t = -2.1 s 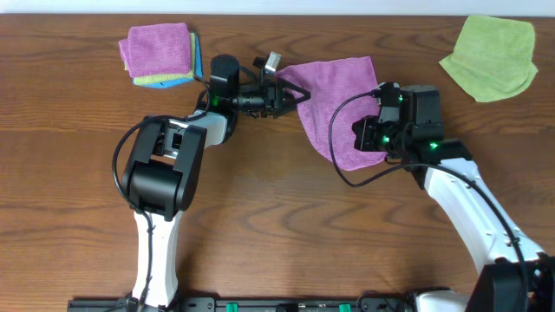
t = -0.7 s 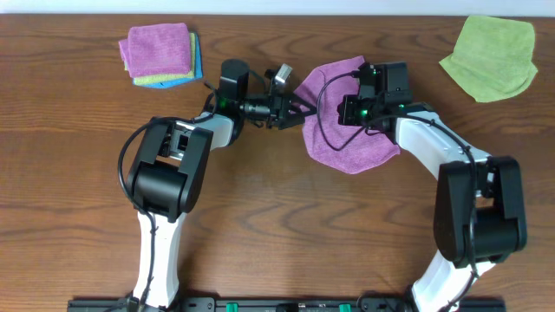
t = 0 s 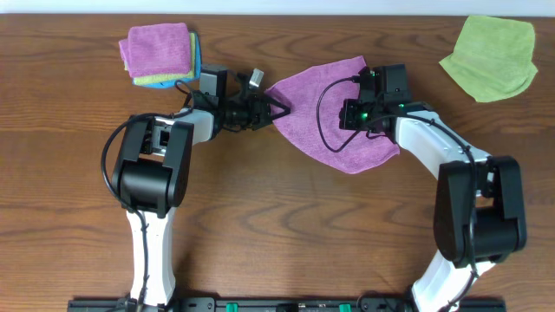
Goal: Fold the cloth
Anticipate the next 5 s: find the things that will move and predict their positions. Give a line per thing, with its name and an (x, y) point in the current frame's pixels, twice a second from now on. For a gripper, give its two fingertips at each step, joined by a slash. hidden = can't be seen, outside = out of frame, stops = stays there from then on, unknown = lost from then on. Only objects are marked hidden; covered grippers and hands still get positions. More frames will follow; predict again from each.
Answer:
purple cloth: (338, 114) (337, 114) (337, 114) (337, 114) (335, 116) (333, 118) (330, 119) stops
robot's left gripper: (283, 116)/(290, 112) (279, 117)/(287, 114) (279, 117)/(287, 114) (279, 117)/(287, 114) (279, 117)/(286, 113) (279, 115)/(284, 113) (280, 102)/(285, 100) (276, 108)/(284, 106) (262, 116)/(274, 115) (249, 104)/(266, 107) (254, 100)/(273, 103)
robot's right gripper: (341, 115)/(341, 115) (343, 115)/(343, 115) (360, 117)/(360, 117) (375, 129)/(375, 129) (380, 141)/(380, 141) (377, 159)/(377, 159) (351, 170)/(351, 170) (352, 170)/(352, 170) (352, 169)/(352, 169) (352, 167)/(352, 167) (351, 164)/(351, 164)

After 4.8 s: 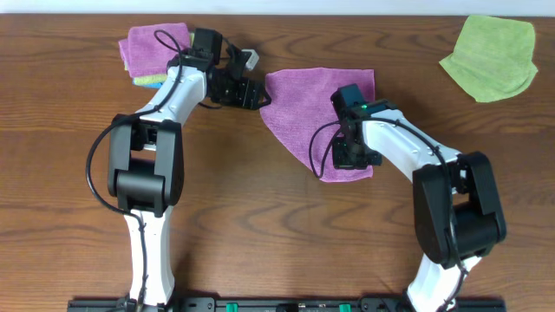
robot's left gripper: (252, 99)/(271, 102) (257, 102)/(275, 105) (269, 108)/(283, 109) (275, 130)/(287, 126) (286, 135)/(298, 132) (293, 128)/(293, 127) (297, 93)/(298, 93) (310, 89)/(310, 89) (304, 93)/(305, 92) stops
robot's right gripper: (352, 165)/(352, 165) (351, 164)/(351, 164) (351, 164)/(351, 164) (349, 159)/(349, 159) (349, 157)/(349, 157) (349, 157)/(349, 157) (349, 158)/(349, 158) (347, 159)/(347, 159) (347, 161)/(352, 161) (335, 160)/(353, 156) (340, 177)/(362, 163)

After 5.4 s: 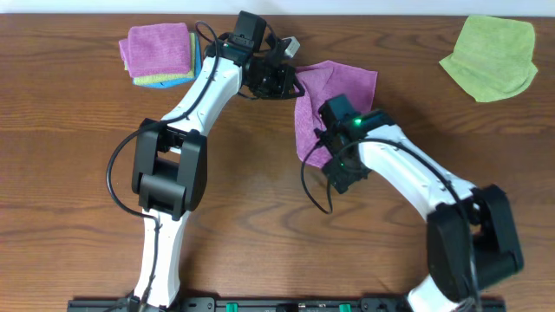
purple cloth: (333, 113) (333, 113) (333, 112) (330, 108) (310, 91) (306, 94) (312, 93) (317, 93) (327, 90) (341, 106) (351, 127)
robot's left gripper: (303, 92)/(304, 92) (303, 92)/(304, 92) (303, 92)/(304, 92) (296, 95)/(297, 95) (256, 92)/(264, 92) (250, 101)/(279, 97) (267, 115)/(292, 115) (286, 112)/(309, 120) (299, 118)/(323, 132) (286, 95)/(313, 112) (289, 84)/(317, 101)
robot's right gripper: (338, 184)/(361, 167) (336, 183)/(356, 165) (339, 176)/(357, 158) (351, 167)/(351, 167) (358, 132)/(358, 132) (370, 123)/(370, 123) (381, 101)/(381, 101) (387, 83)/(387, 83) (384, 56)/(384, 56) (394, 105)/(394, 105) (377, 119)/(418, 115)

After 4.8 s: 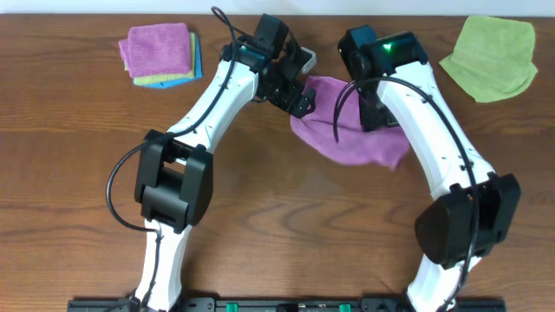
robot's left gripper: (286, 92)/(314, 108) (297, 69)/(325, 86) (290, 58)/(315, 66) (293, 68)/(316, 70) (296, 76)/(316, 79) (308, 82)/(327, 84) (308, 84)/(324, 85) (308, 86)/(322, 86) (311, 86)/(311, 86) (315, 76)/(315, 76) (321, 83)/(322, 83)
robot's right gripper: (380, 124)/(416, 119) (381, 106)/(420, 106) (391, 114)/(424, 119) (405, 106)/(438, 113) (390, 113)/(419, 120) (403, 126)/(429, 136) (397, 123)/(419, 131) (393, 117)/(403, 121) (391, 120)/(391, 120) (386, 118)/(386, 118) (386, 118)/(386, 118)

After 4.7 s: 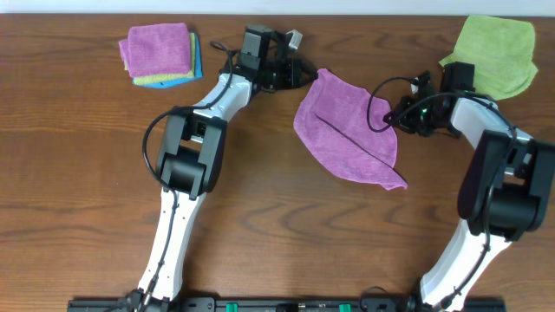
purple cloth: (349, 130) (354, 130) (361, 125) (374, 113) (381, 104) (380, 105) stops
robot's left gripper: (317, 75)/(318, 75) (321, 84)/(322, 84) (322, 52)/(322, 52) (319, 55)/(320, 55) (326, 66)/(327, 66) (327, 71)/(328, 71) (347, 90)/(347, 90) (343, 103)/(343, 103) (342, 109)/(342, 109) (333, 99)/(333, 99) (339, 109)/(339, 110)
robot's right gripper: (385, 119)/(385, 119) (395, 105)/(395, 105) (402, 83)/(402, 83) (414, 76)/(414, 76) (395, 52)/(428, 63) (383, 82)/(395, 87) (395, 111)/(395, 111) (399, 118)/(399, 118) (391, 119)/(391, 119) (382, 124)/(382, 124) (391, 134)/(391, 134)

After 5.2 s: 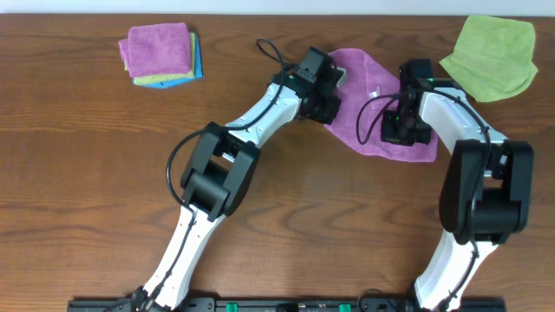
purple cloth: (376, 109) (349, 124) (328, 132) (328, 132) (328, 132) (328, 132) (328, 132) (328, 132) (328, 132) (330, 134) (332, 137)
robot's left gripper: (333, 116)/(334, 116) (303, 132)/(303, 133) (286, 125)/(287, 126) (262, 152)/(263, 152) (273, 157)/(274, 157) (254, 126)/(288, 134) (261, 118)/(295, 124) (259, 123)/(288, 124) (270, 125)/(295, 125) (285, 147)/(305, 142) (304, 148)/(312, 139)
robot's right gripper: (396, 142)/(396, 142) (399, 148)/(399, 148) (416, 124)/(416, 124) (433, 151)/(433, 151) (397, 171)/(397, 171) (370, 165)/(410, 175) (367, 166)/(407, 174) stops

